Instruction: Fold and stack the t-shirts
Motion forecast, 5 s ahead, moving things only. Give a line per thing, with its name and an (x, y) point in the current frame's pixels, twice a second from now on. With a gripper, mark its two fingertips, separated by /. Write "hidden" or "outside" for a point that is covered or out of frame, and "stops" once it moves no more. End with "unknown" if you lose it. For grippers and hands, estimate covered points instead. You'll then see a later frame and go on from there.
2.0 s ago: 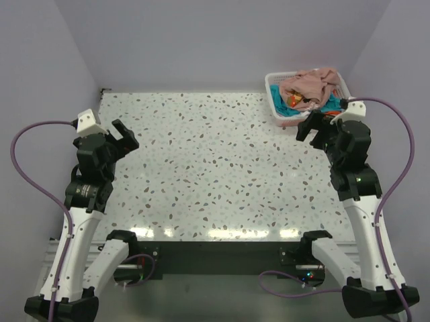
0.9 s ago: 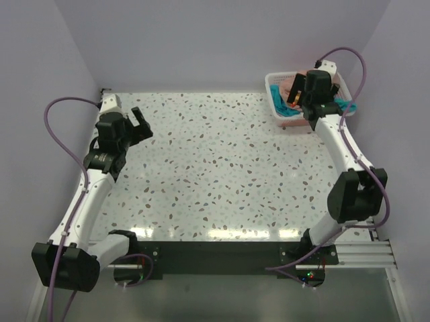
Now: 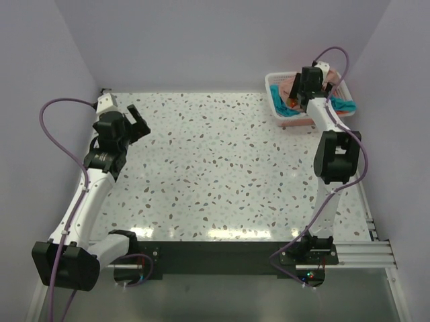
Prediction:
pink printed t-shirt: (310, 87) (308, 84) (288, 73) (214, 107) (202, 155) (202, 156) (202, 156) (202, 156) (202, 156) (201, 155) (196, 142)
robot's left gripper: (123, 132)/(144, 122) (122, 134)/(142, 124) (118, 135)/(140, 125) (112, 135)/(135, 124) (126, 152)/(147, 143) (135, 181)/(149, 172) (143, 184)/(153, 178) (152, 174)/(152, 174) (150, 156)/(150, 156) (150, 148)/(150, 148) (125, 118)/(125, 118)
robot's right gripper: (299, 95)/(320, 101) (306, 84)/(307, 85) (278, 50)/(280, 50) (223, 60)/(235, 59) (230, 115)/(253, 111) (229, 115)/(252, 112) (229, 116)/(252, 113) (223, 124)/(244, 120) (224, 123)/(243, 121) (222, 133)/(235, 133) (226, 114)/(226, 114)

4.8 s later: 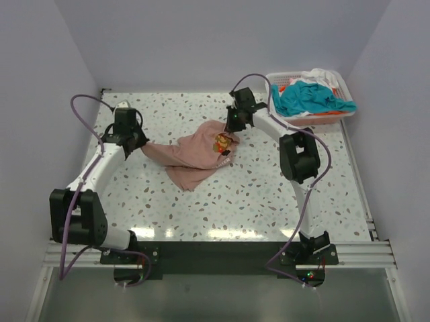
pink printed t-shirt: (196, 154) (194, 119) (212, 137) (218, 147) stops
robot's left gripper: (142, 140)/(142, 140) (105, 95)/(105, 95) (126, 151)/(126, 151) stops
robot's right gripper: (226, 131)/(227, 131) (243, 75)/(244, 75) (255, 159)/(269, 159) (246, 149)/(259, 149) (237, 145)/(248, 145) (239, 146)/(239, 146) (206, 168)/(207, 168) (205, 149)/(213, 146) (202, 157)/(210, 154) (201, 165)/(208, 162) (201, 165)/(207, 163)

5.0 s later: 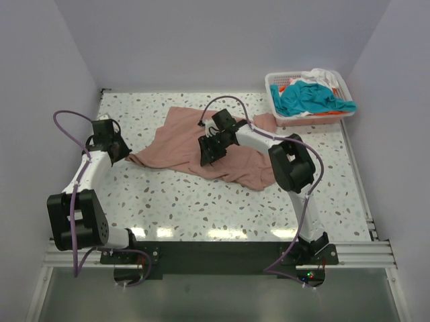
pink printed t-shirt: (217, 147) (217, 147) (219, 147) (220, 147) (220, 147) (220, 147) (220, 147) (220, 147) (220, 147) (220, 147) (229, 123)
robot's left gripper: (126, 153)/(126, 153) (126, 153)/(126, 153) (133, 157)/(133, 157) (134, 166)/(137, 165) (135, 174)/(139, 172) (129, 176)/(136, 173) (126, 175)/(132, 171) (126, 177)/(132, 172) (128, 175)/(134, 171) (133, 172)/(133, 172) (119, 102)/(119, 102)
robot's right gripper: (201, 165)/(207, 163) (205, 162)/(206, 162) (258, 119)/(258, 119) (265, 136)/(265, 136) (264, 136)/(264, 136) (263, 136)/(264, 136) (263, 135)/(263, 135) (262, 136)/(262, 136) (262, 135)/(262, 135) (262, 133)/(263, 133) (275, 66)/(275, 66)

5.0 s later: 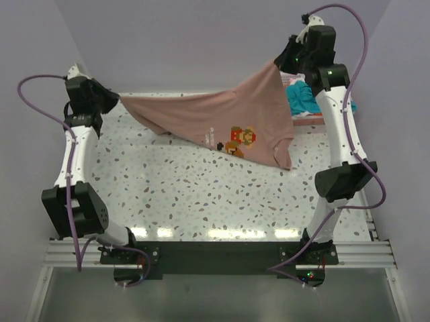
pink printed t-shirt: (230, 119) (264, 93) (298, 134) (273, 141) (248, 147) (221, 154) (199, 158) (208, 158) (212, 161) (212, 161) (219, 143)
robot's left gripper: (117, 95)/(117, 95) (76, 38)/(76, 38) (151, 95)/(151, 95) (230, 136)/(234, 137) (213, 132)/(218, 132) (167, 115)/(173, 114) (155, 115)/(161, 114) (176, 147)/(182, 147) (178, 170)/(186, 170) (183, 172)/(184, 172) (146, 125)/(146, 125)
robot's right gripper: (276, 61)/(276, 61) (309, 16)/(309, 16) (305, 58)/(305, 58) (316, 111)/(316, 111) (290, 159)/(290, 159) (221, 155)/(221, 155) (200, 123)/(201, 123) (275, 115)/(275, 116) (275, 120)/(275, 120) (274, 118)/(275, 118) (306, 107)/(306, 108)

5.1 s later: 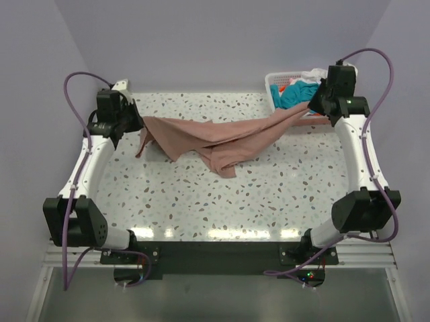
pink printed t-shirt: (220, 138) (224, 142) (227, 132) (228, 144) (236, 153) (236, 154) (236, 154) (236, 154) (236, 154) (224, 130) (209, 100)
robot's left gripper: (143, 122)/(143, 122) (144, 129)/(144, 129) (127, 112)/(127, 112) (132, 120)/(132, 120) (154, 141)/(165, 139) (179, 163)/(188, 163) (177, 169)/(187, 168) (181, 173)/(187, 173) (183, 171)/(183, 171) (166, 128)/(166, 128) (130, 48)/(130, 48)
robot's right gripper: (312, 105)/(312, 105) (306, 113)/(306, 113) (319, 101)/(319, 101) (324, 95)/(324, 95) (306, 114)/(306, 114) (302, 119)/(302, 119) (300, 122)/(300, 122) (299, 121)/(299, 122) (299, 121)/(299, 122) (296, 106)/(296, 106) (308, 31)/(309, 31)

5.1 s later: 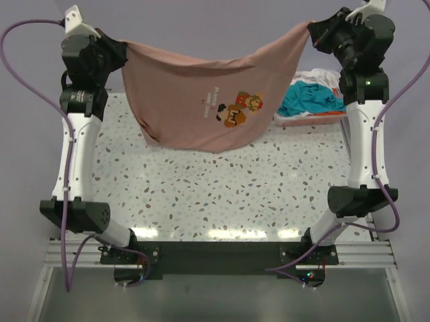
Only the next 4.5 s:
pink printed t-shirt: (207, 96) (205, 98) (211, 127) (217, 121) (212, 90) (213, 119) (213, 151) (204, 183) stops
robot's left gripper: (124, 43)/(124, 43) (46, 47)/(46, 47) (43, 47)/(43, 47) (102, 65)/(102, 65) (59, 66)/(59, 66) (17, 68)/(17, 68) (109, 99)/(112, 97) (120, 123)/(138, 114) (136, 157)/(152, 146) (140, 167)/(155, 156)
robot's right gripper: (311, 25)/(311, 25) outside outside (310, 21)/(310, 21) outside outside (267, 40)/(268, 40) (243, 92)/(260, 95) (228, 125)/(246, 123) (230, 143)/(247, 141)

